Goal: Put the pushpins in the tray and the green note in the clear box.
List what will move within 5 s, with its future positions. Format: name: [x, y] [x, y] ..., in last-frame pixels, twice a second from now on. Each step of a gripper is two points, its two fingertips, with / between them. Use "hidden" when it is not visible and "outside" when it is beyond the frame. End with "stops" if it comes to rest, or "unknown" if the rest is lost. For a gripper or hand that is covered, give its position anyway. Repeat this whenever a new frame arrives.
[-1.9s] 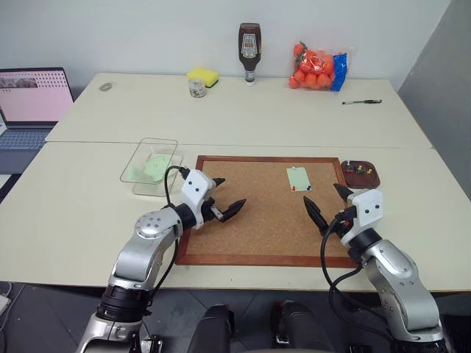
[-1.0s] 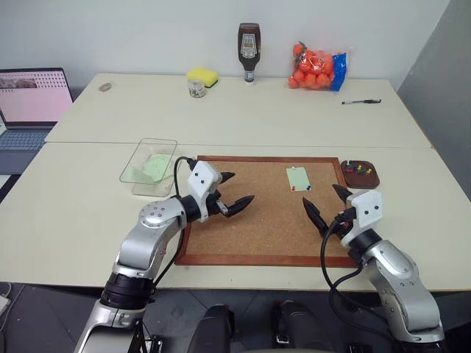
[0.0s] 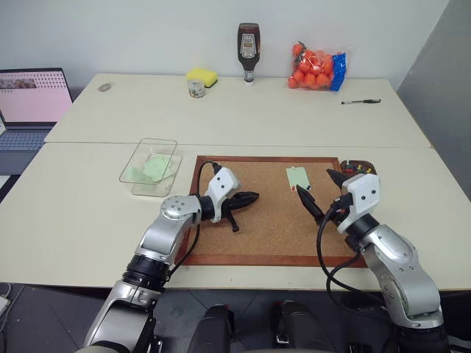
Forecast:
left gripper: [258, 193]/[259, 196] [260, 201]/[261, 203] [261, 205]/[262, 207] [261, 205]/[262, 207] [262, 206]/[263, 208] [263, 207]/[263, 209] [263, 208]/[264, 210] stops
right gripper: [296, 185]/[326, 169] [284, 171]/[310, 161] [281, 168]/[300, 160] [288, 169]/[292, 167] [291, 164]/[294, 163] [292, 154]/[294, 152] [335, 160]/[337, 158] [349, 168]/[351, 166] [343, 167]/[354, 162] [310, 184]/[327, 177] [306, 188]/[316, 183]

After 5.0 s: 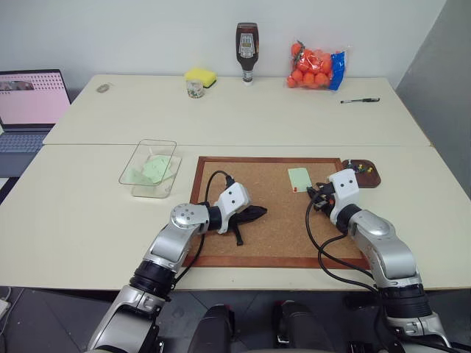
green paper note: [300, 179] [300, 179] [300, 179] [300, 179] [300, 179] [300, 179] [300, 179] [299, 179] [299, 179] [301, 176] [300, 163]
blue pushpin: [311, 188] hidden hidden hidden hidden hidden [366, 180] stops
left gripper: [266, 209]/[267, 211] [266, 209]/[267, 211] [266, 209]/[267, 211] [266, 209]/[267, 211] [266, 209]/[267, 211] [267, 209]/[268, 211] [266, 209]/[267, 211] [266, 209]/[266, 211] [266, 209]/[266, 211] [266, 209]/[266, 211] [264, 196]/[267, 202]
right gripper: [306, 188]/[316, 183] [308, 187]/[311, 185] [308, 175]/[311, 174] [348, 169]/[350, 167] [359, 174]/[362, 172] [349, 173]/[363, 166] [307, 183]/[324, 173] [289, 188]/[303, 179] [290, 186]/[294, 184] [291, 176]/[293, 175] [290, 165]/[292, 163]

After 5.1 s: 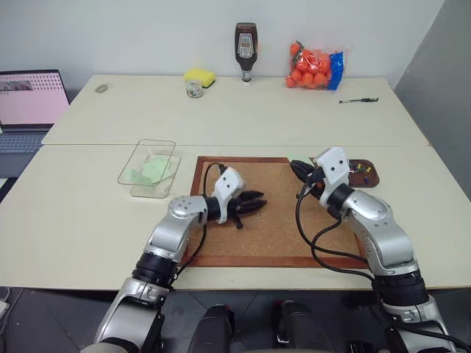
green paper note: [300, 161] [294, 165] [282, 173] [277, 176] [276, 178] [277, 182] [277, 182] [273, 173] [274, 174] [267, 165] [200, 144]
blue pushpin: [366, 180] [367, 180] [366, 179] [366, 179] [366, 179] [366, 179] [366, 179] hidden hidden hidden [353, 174]
left gripper: [264, 193]/[267, 201] [258, 146]/[269, 173] [274, 152]/[280, 182] [278, 170]/[279, 182] [277, 177]/[277, 179] [277, 184]/[277, 185] [273, 179]/[273, 182] [270, 172]/[271, 175] [270, 174]/[271, 176] [263, 167]/[264, 169] [199, 150]/[201, 152]
right gripper: [290, 163]/[292, 161] [284, 168]/[286, 166] [276, 174]/[278, 172] [270, 173]/[272, 170] [269, 173]/[272, 171] [272, 169]/[273, 167] [305, 164]/[307, 161] [344, 164]/[347, 162] [345, 166]/[349, 164] [341, 164]/[357, 159] [285, 181]/[301, 160]

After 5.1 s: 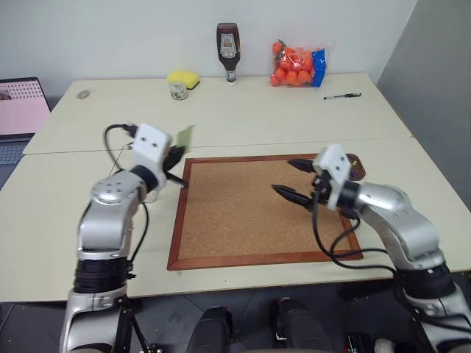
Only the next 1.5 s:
green paper note: [184, 139] [138, 159] hidden hidden
left gripper: [184, 146]/[185, 148] [140, 166]/[141, 168] [157, 158]/[166, 165] [180, 146]/[199, 159]
right gripper: [271, 185]/[287, 161] [230, 181]/[241, 154] [244, 181]/[257, 156] [260, 178]/[278, 156]

